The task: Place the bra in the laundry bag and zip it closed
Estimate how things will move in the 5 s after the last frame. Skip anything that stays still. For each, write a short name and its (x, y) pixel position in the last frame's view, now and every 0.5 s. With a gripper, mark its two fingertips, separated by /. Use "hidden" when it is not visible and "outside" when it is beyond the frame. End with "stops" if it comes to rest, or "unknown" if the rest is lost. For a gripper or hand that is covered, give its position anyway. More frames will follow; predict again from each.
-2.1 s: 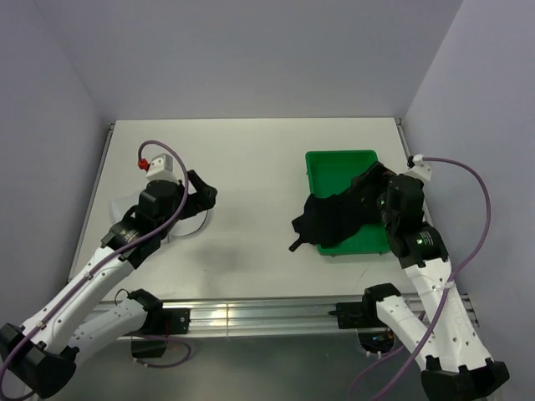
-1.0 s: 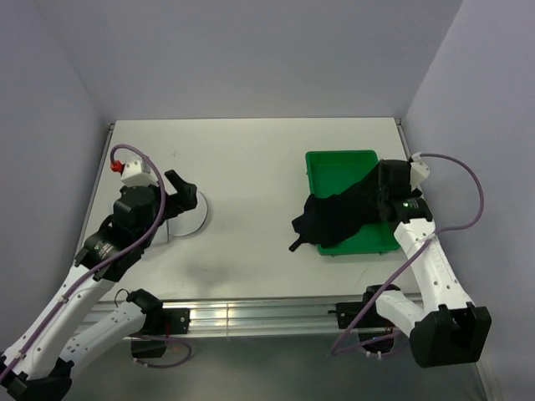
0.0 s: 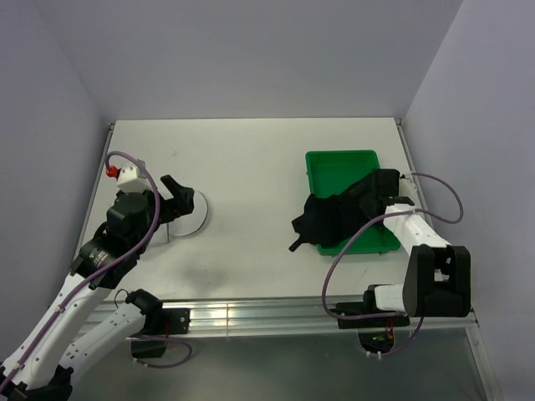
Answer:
black bra: (337, 214) (336, 214) (329, 207) (304, 165) (288, 202) (274, 233) (272, 234) (266, 237) (259, 240) stops
robot's left gripper: (162, 197)/(191, 189) (163, 198)/(192, 190) (163, 198)/(192, 190) (160, 197)/(189, 188) (156, 196)/(185, 186) (157, 195)/(185, 185) (165, 196)/(192, 188) (170, 198)/(197, 191) stops
robot's right gripper: (357, 197)/(372, 218) (363, 205)/(363, 206) (361, 187)/(361, 187) (296, 143)/(296, 143) (273, 154)/(273, 154) (288, 196)/(288, 196) (281, 213)/(282, 213) (268, 234)/(275, 232) (258, 247)/(279, 236) (268, 212)/(295, 211) (268, 249)/(292, 258)

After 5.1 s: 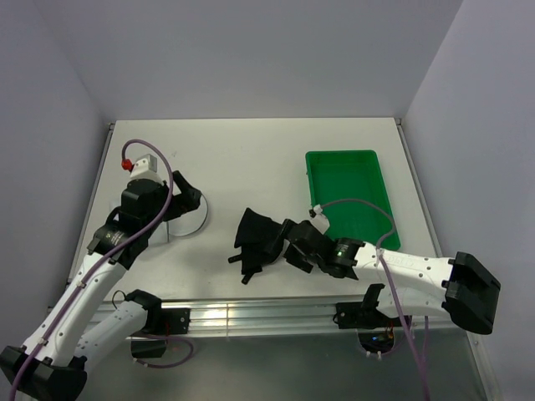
black bra: (258, 240) (258, 240) (258, 240) (257, 239) (254, 238) (251, 236) (252, 237) (253, 238) (253, 220) (258, 191) (261, 166)
white mesh laundry bag: (162, 217) (162, 217) (162, 217) (162, 217) (162, 217) (162, 217) (162, 217) (162, 217) (185, 207) (201, 207) (218, 210)
robot's left gripper: (173, 201)/(199, 192) (172, 202)/(198, 192) (171, 202)/(197, 192) (153, 211)/(181, 197) (145, 193)/(173, 183) (149, 197)/(173, 196) (149, 202)/(170, 202) (153, 203)/(155, 203) (162, 197)/(162, 197) (179, 182)/(179, 182) (192, 188)/(192, 188)
robot's right gripper: (267, 248)/(288, 259) (265, 238)/(280, 258) (260, 236)/(273, 258) (257, 238)/(267, 255) (259, 243)/(261, 245) (260, 241)/(261, 243) (263, 240)/(264, 242) (264, 241)/(265, 243) (264, 233)/(264, 233) (265, 205)/(265, 205) (271, 167)/(271, 167)

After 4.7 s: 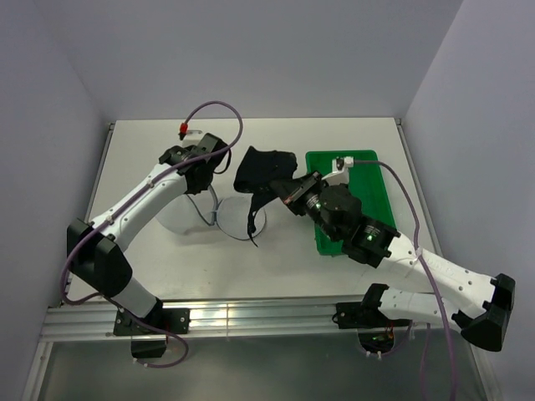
black bra: (263, 174) (258, 159) (258, 151) (246, 186) (244, 197) (244, 196) (233, 211) (239, 198) (236, 206) (222, 224) (208, 229)
white mesh laundry bag: (206, 211) (229, 210) (232, 211) (232, 212) (232, 212) (228, 210) (218, 219) (223, 218) (231, 226) (225, 236) (215, 237)
robot's left gripper: (184, 188)/(184, 188) (204, 188)/(204, 188) (211, 190)/(211, 190) (214, 190)/(214, 190) (217, 190)/(217, 190) (222, 199)/(222, 199) (228, 198)/(228, 198) (229, 187)/(229, 187) (229, 195)/(229, 195) (215, 221)/(215, 221) (187, 216)/(187, 216)
robot's right gripper: (272, 182)/(272, 182) (264, 162)/(264, 162) (262, 156)/(262, 156) (251, 190)/(251, 190) (251, 205)/(251, 205) (241, 198)/(241, 198) (215, 213)/(215, 213) (221, 208)/(221, 208) (222, 209)/(222, 209) (215, 234)/(215, 234) (191, 235)/(191, 235)

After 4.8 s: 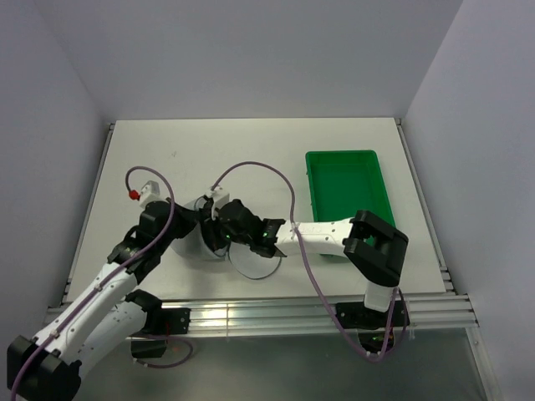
black bra: (212, 229) (203, 229) (197, 229) (194, 224) (191, 222) (190, 226) (189, 223) (189, 220) stops
white mesh laundry bag: (218, 238) (210, 236) (208, 235) (207, 234) (205, 232) (201, 235) (200, 235) (202, 233) stops
robot's left gripper: (198, 213)/(198, 213) (184, 220)/(184, 220) (179, 219)/(179, 219) (176, 219)/(176, 219) stops
robot's right gripper: (203, 235)/(203, 235) (189, 241)/(195, 236) (189, 246)/(200, 235) (187, 229)/(200, 219) (190, 214)/(195, 212) (185, 244)/(191, 242) (202, 218)/(212, 216) (233, 257)/(247, 259) (231, 252)/(246, 259) (233, 244)/(244, 257) (241, 232)/(247, 241)

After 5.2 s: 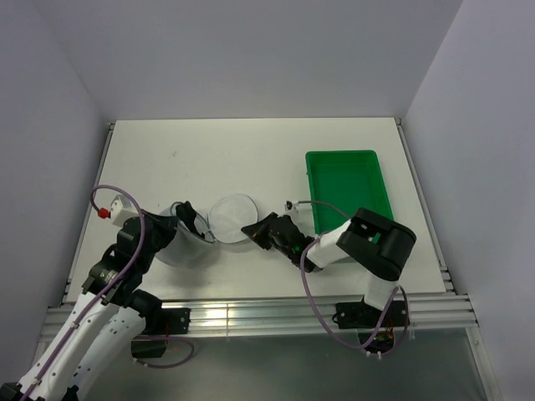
black bra: (187, 219) (211, 213) (231, 210) stops
white mesh laundry bag: (202, 230) (223, 220) (237, 216) (230, 219) (227, 220) stops
robot's left gripper: (176, 217)/(176, 217) (183, 214)/(183, 214) (203, 208)/(203, 208) (209, 211)/(209, 211) (209, 212)/(209, 212) stops
robot's right gripper: (243, 228)/(243, 228) (256, 196)/(256, 196) (279, 214)/(279, 214) (245, 224)/(257, 222) (207, 215)/(227, 209) (210, 193)/(230, 188) (250, 188)/(261, 188) (245, 202)/(255, 202) (243, 202)/(252, 201) (242, 199)/(249, 199) (248, 199)/(248, 199)

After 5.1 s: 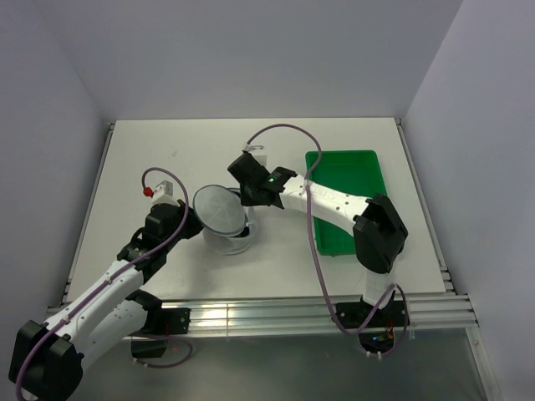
white mesh laundry bag: (226, 219) (230, 215) (234, 205) (228, 203) (221, 201) (218, 202) stops
robot's left gripper: (208, 215)/(208, 215) (201, 209)/(201, 209) (203, 194)/(203, 194) (197, 184)/(211, 176) (171, 175)/(193, 164) (195, 210)/(208, 205) (216, 240)/(232, 236) (213, 235)/(227, 231) (217, 233)/(227, 230) (218, 229)/(226, 226) (219, 228)/(225, 226)
robot's right gripper: (248, 199)/(249, 199) (262, 201)/(262, 201) (267, 218)/(267, 218) (256, 216)/(256, 216) (246, 205)/(246, 205) (244, 203)/(244, 203) stops

